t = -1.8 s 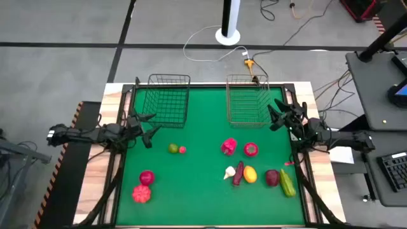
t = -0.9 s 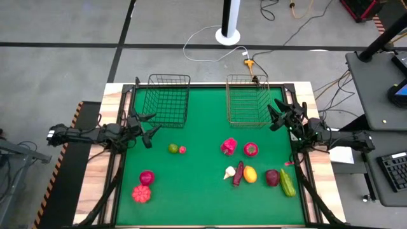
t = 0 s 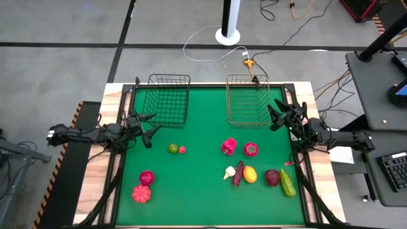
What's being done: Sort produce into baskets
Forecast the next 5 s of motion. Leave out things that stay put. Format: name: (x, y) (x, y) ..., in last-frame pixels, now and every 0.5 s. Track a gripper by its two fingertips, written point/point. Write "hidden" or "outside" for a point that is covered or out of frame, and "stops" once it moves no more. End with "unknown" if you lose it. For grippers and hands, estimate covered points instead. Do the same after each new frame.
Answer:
robot's left gripper: (156, 115)/(161, 125) (156, 115)/(161, 125) (156, 115)/(161, 125) (156, 114)/(159, 120) (158, 121)/(154, 128) (168, 135)/(169, 146) (173, 147)/(173, 158) (173, 145)/(173, 154) (173, 145)/(173, 155) (174, 148)/(174, 155) (169, 110)/(172, 117)
robot's right gripper: (265, 107)/(271, 101) (265, 107)/(271, 101) (265, 107)/(271, 101) (262, 116)/(263, 108) (250, 114)/(253, 106) (242, 116)/(246, 107) stops

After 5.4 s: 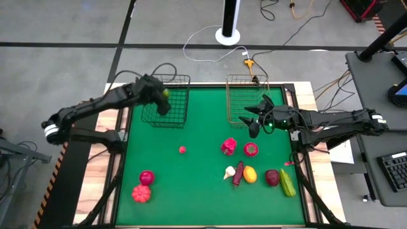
robot's left gripper: (163, 91)/(168, 96) (163, 97)/(168, 102) (165, 96)/(170, 103) (169, 100)/(175, 108) (179, 120)/(183, 131) (179, 132)/(180, 144) stops
robot's right gripper: (239, 116)/(244, 108) (239, 117)/(244, 108) (239, 116)/(244, 108) (239, 117)/(244, 108) (238, 118)/(242, 110) (232, 135)/(237, 127) (235, 162)/(242, 153) (229, 154)/(238, 143) (227, 153)/(235, 142) (224, 153)/(232, 143) (226, 152)/(230, 146)

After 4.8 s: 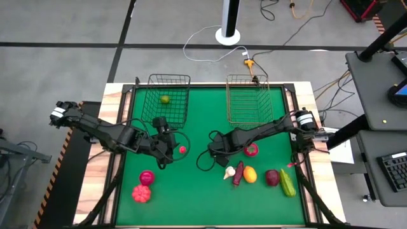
red bell pepper: hidden hidden hidden (219, 125) (230, 100) hidden (251, 97) (251, 98) (250, 100) (249, 101) hidden
robot's left gripper: (178, 131)/(180, 143) (178, 131)/(180, 143) (178, 130)/(180, 142) (178, 125)/(182, 137) (178, 123)/(182, 136) (177, 122)/(181, 134) (176, 122)/(180, 134) (175, 125)/(179, 137) (176, 130)/(179, 142) (180, 142)/(182, 154) (182, 151)/(181, 162)
robot's right gripper: (225, 152)/(230, 144) (226, 151)/(229, 147) (224, 151)/(227, 146) (221, 122)/(224, 118) (247, 94)/(252, 92) (249, 96)/(253, 94) (248, 97)/(253, 94) (248, 96)/(252, 93) (247, 95)/(255, 90) (241, 99)/(250, 92) (236, 113)/(244, 103)

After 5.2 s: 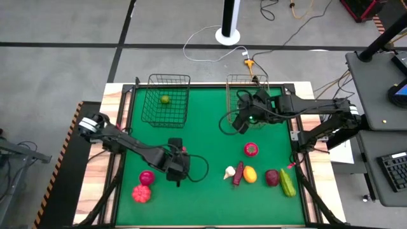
small pink-red fruit: (182, 149) hidden hidden hidden hidden (169, 96) hidden hidden (165, 114) hidden (162, 113)
robot's left gripper: (183, 151)/(182, 162) (184, 145)/(184, 155) (183, 146)/(183, 154) (183, 149)/(183, 153) (184, 143)/(185, 147) (170, 95)/(173, 98) (170, 96)/(172, 98) (167, 97)/(170, 100) (168, 98)/(173, 102) (177, 110)/(181, 118) (177, 133)/(180, 142)
robot's right gripper: (236, 114)/(243, 104) (236, 114)/(244, 104) (236, 114)/(244, 104) (236, 114)/(244, 104) (236, 114)/(243, 104) (236, 114)/(243, 105) (237, 115)/(244, 107) (238, 116)/(244, 107) (237, 119)/(243, 110) (237, 149)/(239, 138) (233, 171)/(233, 159)

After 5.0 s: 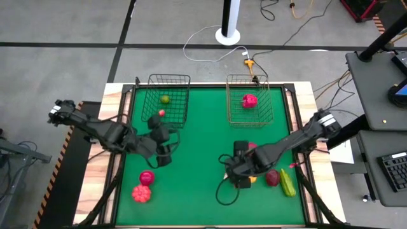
white garlic bulb: (230, 172) hidden hidden hidden (216, 146) hidden hidden (238, 106) stops
robot's left gripper: (177, 133)/(180, 142) (177, 134)/(179, 143) (178, 134)/(180, 143) (178, 134)/(180, 143) (178, 135)/(180, 144) (177, 136)/(180, 144) (177, 140)/(179, 148) (175, 146)/(177, 154) (182, 149)/(184, 157) (189, 152)/(190, 160) (189, 151)/(191, 160)
robot's right gripper: (233, 171)/(233, 159) (231, 180)/(230, 166) (230, 178)/(230, 166) (229, 175)/(229, 168) (218, 155)/(219, 147) (238, 106)/(245, 101) (239, 101)/(250, 94) (229, 120)/(239, 111) (217, 146)/(223, 133) (216, 148)/(222, 135) (218, 164)/(221, 151)

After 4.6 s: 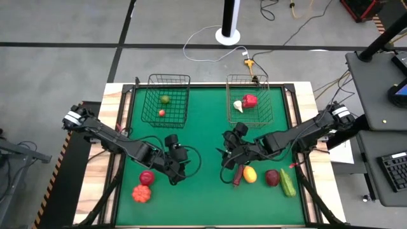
red tomato with green stem: hidden (251, 149) hidden hidden hidden hidden hidden hidden hidden hidden (211, 154)
robot's left gripper: (189, 152)/(190, 160) (190, 150)/(191, 159) (190, 148)/(192, 157) (189, 146)/(190, 155) (176, 139)/(177, 148) (173, 136)/(174, 144) (176, 137)/(177, 146) (177, 138)/(179, 147) (180, 139)/(181, 148) (182, 141)/(184, 150) (189, 157)/(188, 166)
robot's right gripper: (216, 148)/(222, 135) (219, 166)/(222, 153) (229, 165)/(234, 155) (251, 157)/(260, 148) (250, 156)/(262, 146) (248, 154)/(261, 146) (247, 153)/(260, 147) (245, 154)/(256, 148) (242, 151)/(253, 143) (238, 151)/(247, 144) (208, 161)/(209, 147)

